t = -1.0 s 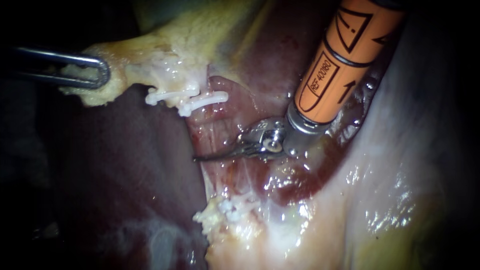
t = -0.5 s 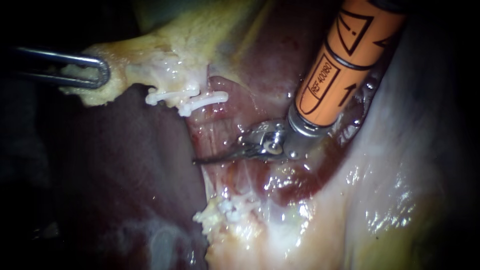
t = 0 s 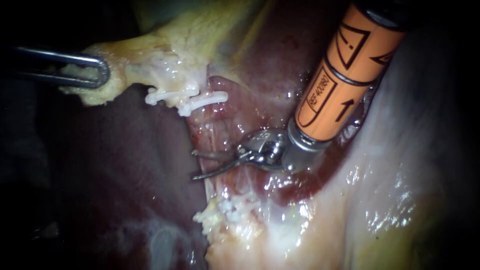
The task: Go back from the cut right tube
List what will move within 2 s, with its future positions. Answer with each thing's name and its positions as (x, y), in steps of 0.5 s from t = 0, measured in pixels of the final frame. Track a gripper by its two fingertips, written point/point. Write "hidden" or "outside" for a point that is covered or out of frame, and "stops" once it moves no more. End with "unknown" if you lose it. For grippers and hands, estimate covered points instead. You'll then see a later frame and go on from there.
yellow-green gallbladder with clipped tubes: (179, 48) (179, 48) (179, 48) (182, 47) (197, 49)
left gripper: (109, 73)/(104, 77) (108, 73)/(103, 76) (107, 72)/(103, 76) (113, 72)/(109, 76) (142, 77)/(137, 81)
right gripper (scissors): (193, 152)/(192, 178) (226, 149)/(229, 189) (281, 136)/(285, 180) (287, 134)/(291, 178) (289, 134)/(295, 178)

